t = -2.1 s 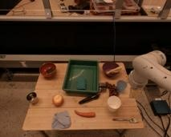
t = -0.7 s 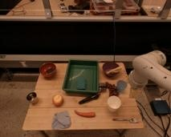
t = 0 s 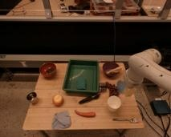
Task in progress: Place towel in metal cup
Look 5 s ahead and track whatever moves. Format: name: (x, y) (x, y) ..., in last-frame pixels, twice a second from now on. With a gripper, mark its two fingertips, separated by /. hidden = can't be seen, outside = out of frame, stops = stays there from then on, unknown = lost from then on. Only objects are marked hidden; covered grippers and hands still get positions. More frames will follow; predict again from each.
robot's right gripper: (127, 96)/(122, 80) (128, 96)/(123, 80) (125, 93)/(119, 77) (109, 87)/(99, 70) (89, 96)/(75, 81) (87, 97)/(74, 83) (76, 111)/(59, 98) (63, 134)/(45, 125) (64, 133)/(47, 125) (63, 131)/(47, 123) (64, 124)/(50, 117)

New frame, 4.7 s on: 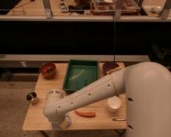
grey-blue towel: (61, 120) (61, 121) (61, 122) (60, 121) (53, 110) (40, 99) (39, 98) (37, 95) (34, 92) (31, 92) (30, 94)
robot's right gripper: (63, 128)/(48, 121) (64, 125)/(50, 118) (61, 127)/(53, 123) (55, 124)/(54, 124) (49, 111)/(48, 110) (34, 99)/(33, 98) (34, 99)/(33, 98) (31, 93)/(30, 92) (29, 91)/(28, 91) (26, 92)/(25, 91) (30, 96)/(18, 90)

